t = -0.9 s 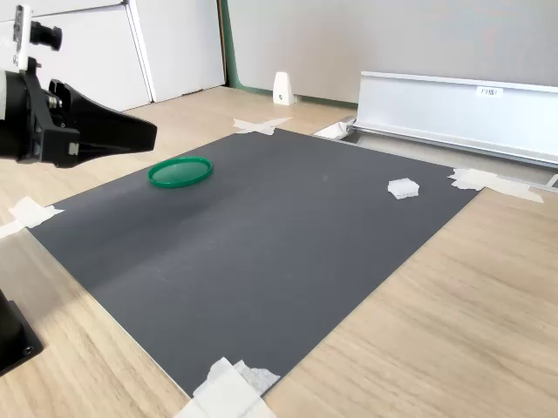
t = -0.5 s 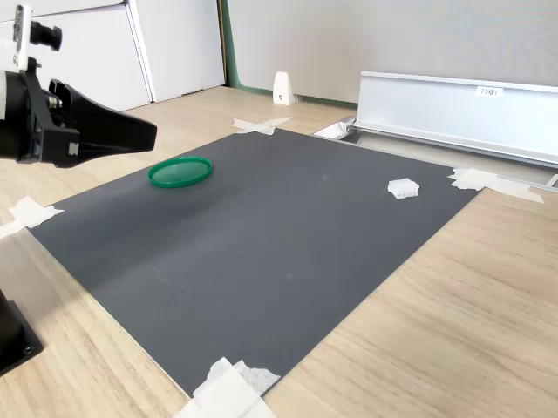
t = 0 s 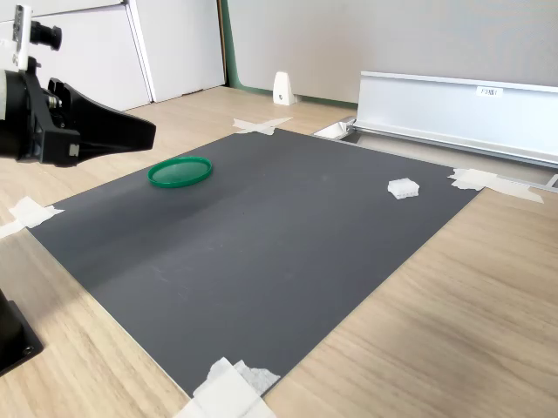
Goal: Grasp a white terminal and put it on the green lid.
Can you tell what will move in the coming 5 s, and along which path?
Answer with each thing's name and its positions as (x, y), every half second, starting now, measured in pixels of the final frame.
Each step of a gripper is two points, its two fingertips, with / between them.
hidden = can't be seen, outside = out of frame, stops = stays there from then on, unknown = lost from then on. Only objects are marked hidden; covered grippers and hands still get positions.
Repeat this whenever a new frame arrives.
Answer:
white terminal block: (404, 188) (404, 188) (404, 188) (404, 188) (404, 188) (404, 188) (404, 188) (404, 188) (403, 188) (390, 170) (280, 64)
black robot gripper: (153, 139)/(154, 136) (156, 102)/(157, 98) (243, 78)/(248, 74) (325, 85)/(336, 80) (342, 93)/(365, 88) (363, 117)/(429, 102) (375, 158)/(431, 142) (373, 190)/(427, 178) (374, 199)/(421, 191) (370, 178)/(404, 174) (266, 73)/(295, 67)

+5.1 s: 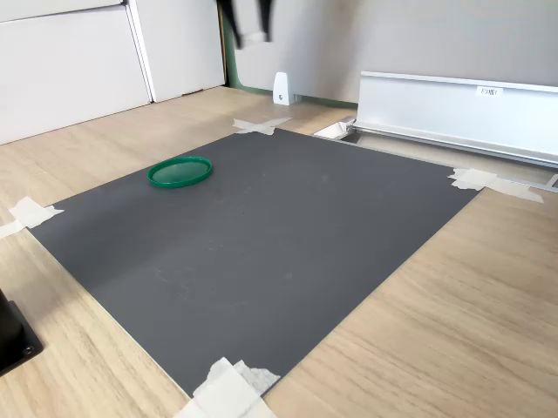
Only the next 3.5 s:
white terminal block: (254, 39) (167, 124) (180, 158) (180, 161) (179, 165) stops
black robot gripper: (240, 48)/(269, 41) (154, 132)/(182, 125) (168, 165)/(194, 158) outside outside outside outside (131, 46)/(132, 42)

